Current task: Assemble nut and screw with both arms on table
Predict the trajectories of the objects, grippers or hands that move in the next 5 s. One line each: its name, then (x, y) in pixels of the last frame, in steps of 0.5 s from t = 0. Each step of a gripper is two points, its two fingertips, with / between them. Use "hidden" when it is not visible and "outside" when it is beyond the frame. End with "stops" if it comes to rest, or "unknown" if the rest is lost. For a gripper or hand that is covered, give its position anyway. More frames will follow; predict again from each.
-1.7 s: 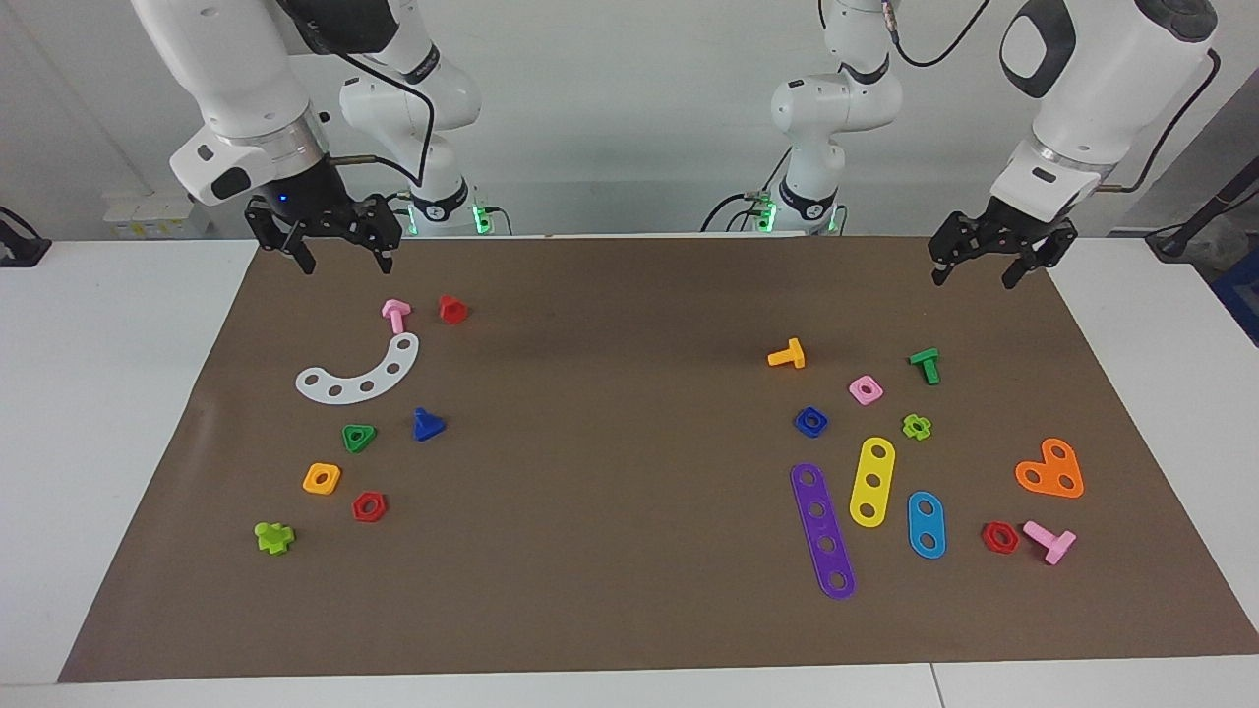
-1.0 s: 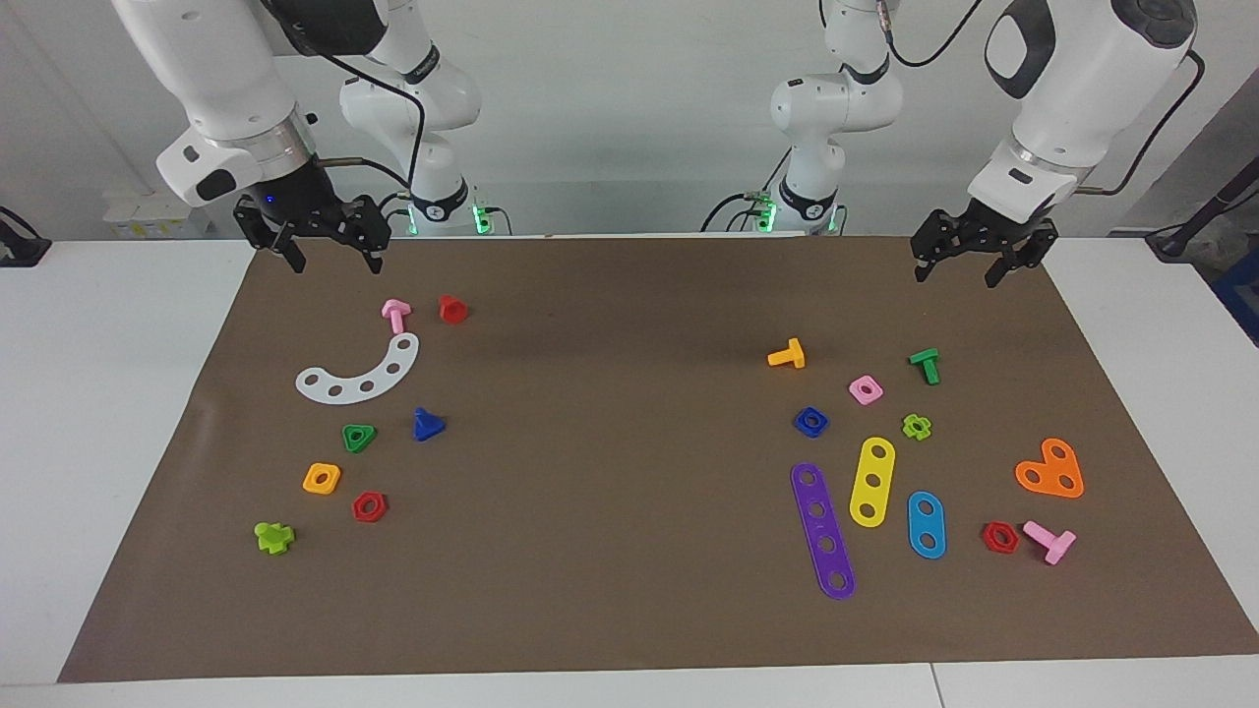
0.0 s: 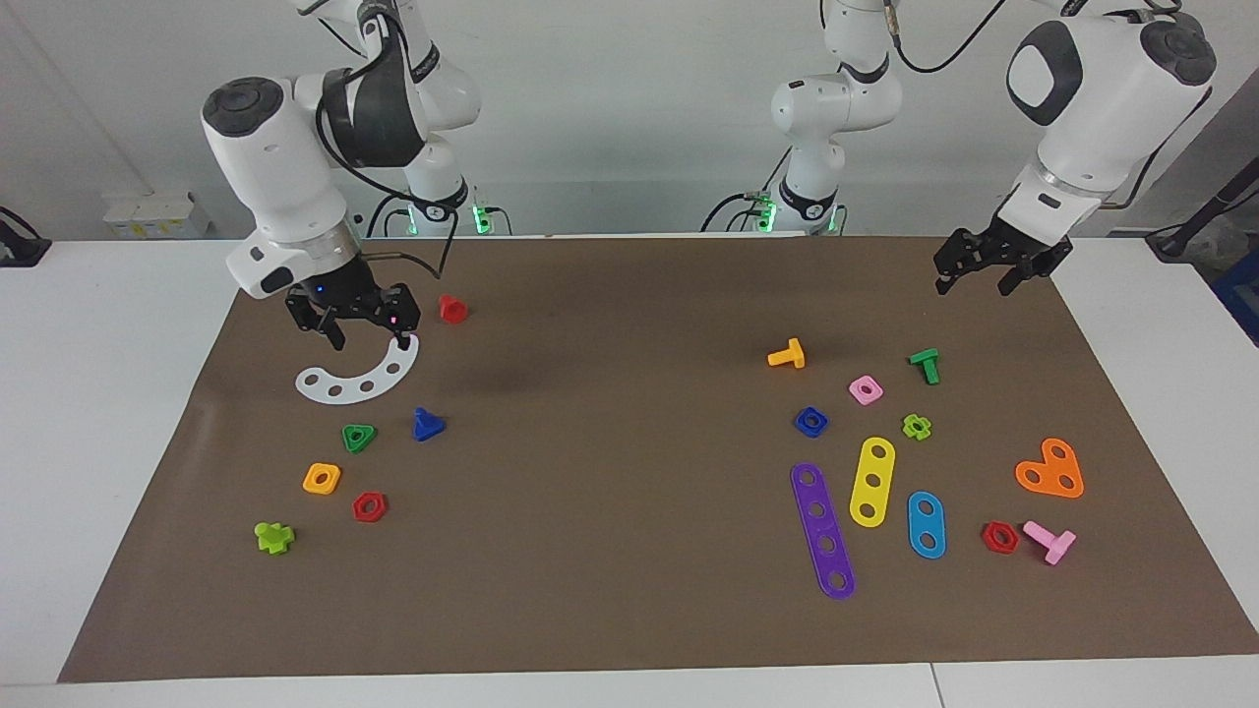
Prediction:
blue triangular-head screw: (427, 425) (427, 425) (427, 425) (426, 425) (441, 420) (499, 402) (579, 377) (614, 373) (632, 376) stops
robot's left gripper: (946, 288)/(1004, 289) (931, 300)/(993, 301) (888, 363)/(947, 366) (873, 379)/(931, 386) (841, 390)/(897, 404) (820, 424)/(870, 445) (800, 422)/(846, 448) (788, 414)/(830, 444) (792, 409)/(830, 440) (797, 409)/(832, 438) (801, 413)/(826, 434)
robot's right gripper: (342, 345)/(403, 345) (370, 407)/(425, 407) (390, 427)/(437, 427) (401, 426)/(437, 425) (417, 426)/(429, 426) (491, 405)/(502, 405) (579, 373)/(589, 374) (610, 374)/(621, 375) (624, 375)/(640, 377) (570, 377)/(622, 385) (470, 367)/(528, 371)

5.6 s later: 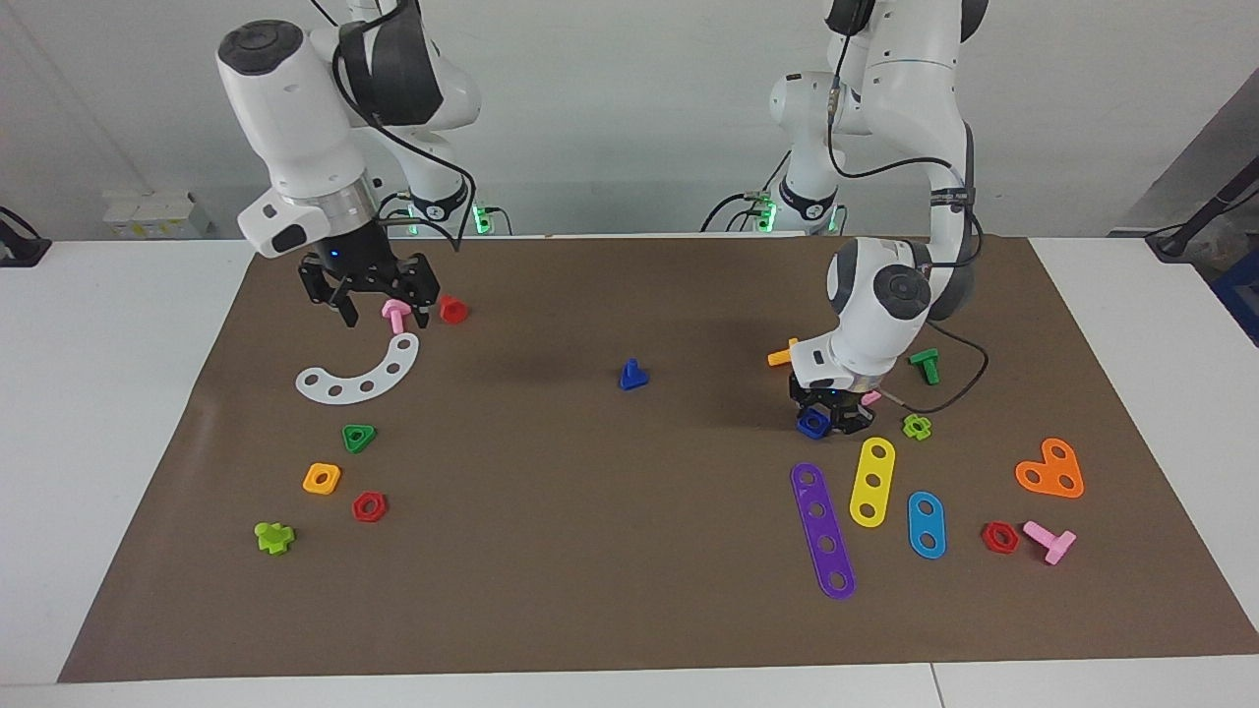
blue square nut: (812, 423) (757, 407) (682, 387) (644, 371) (628, 360) (626, 359) (628, 361) stops
robot's left gripper: (803, 417)/(826, 432) (753, 408)/(780, 409) (658, 386)/(683, 384) (628, 373)/(654, 371) (611, 361)/(637, 361) (610, 359)/(635, 359) (612, 359)/(637, 359) (619, 362)/(644, 361) (621, 365)/(646, 364) (608, 366)/(658, 364) (725, 381)/(778, 369)
robot's right gripper: (355, 322)/(421, 324) (289, 302)/(359, 302) (308, 307)/(378, 305) stops

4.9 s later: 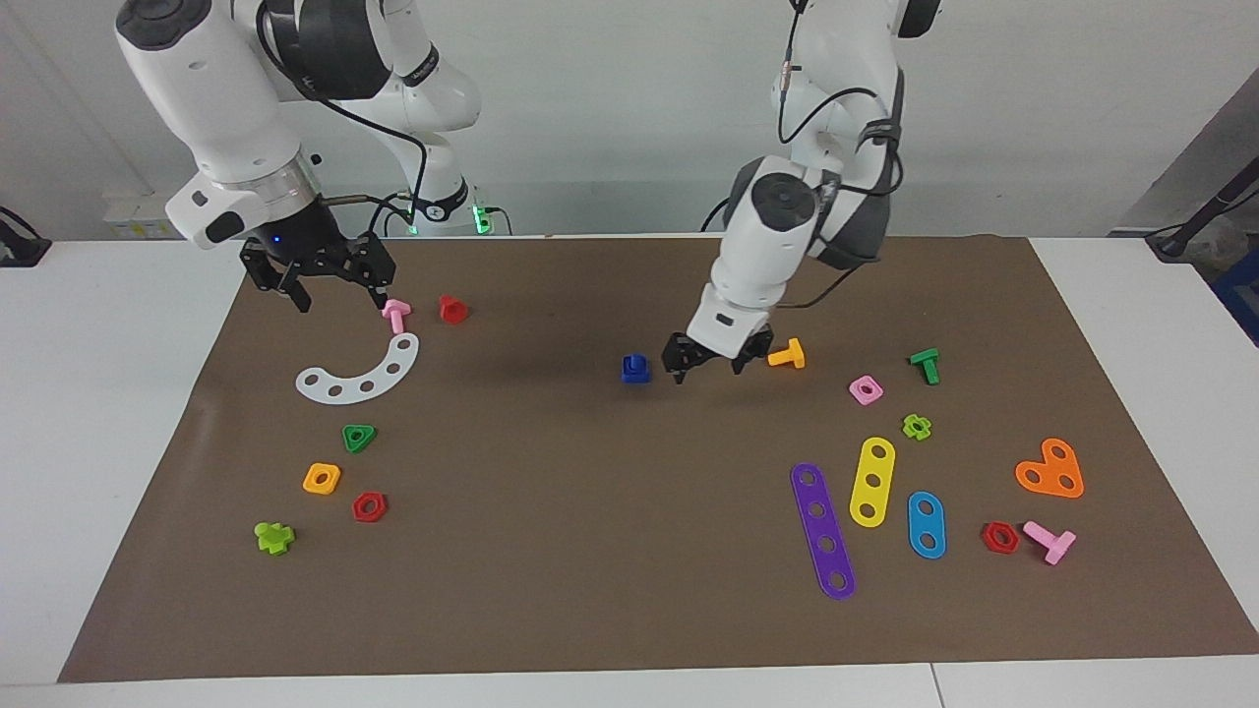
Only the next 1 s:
robot's left gripper: (679, 380)/(732, 371) (861, 368)/(912, 353) (945, 292)/(1004, 278)

